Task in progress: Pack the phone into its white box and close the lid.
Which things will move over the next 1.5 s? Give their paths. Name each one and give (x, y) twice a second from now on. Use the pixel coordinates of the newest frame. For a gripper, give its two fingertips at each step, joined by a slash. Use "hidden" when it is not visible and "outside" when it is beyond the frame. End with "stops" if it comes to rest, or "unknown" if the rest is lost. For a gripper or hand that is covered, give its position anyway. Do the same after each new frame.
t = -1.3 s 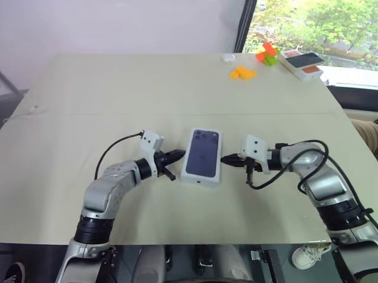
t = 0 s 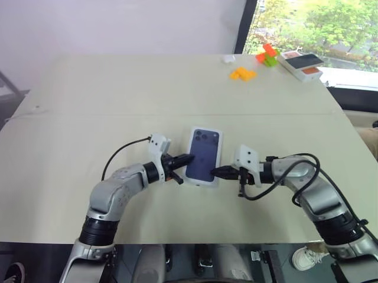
left gripper: (195, 156)/(193, 159) (194, 143)/(192, 146) (193, 140)/(191, 143) (193, 146)/(190, 149)
right gripper: (210, 171)/(211, 173) (211, 148)/(212, 150) (209, 143)/(211, 146) (209, 153)/(210, 156)

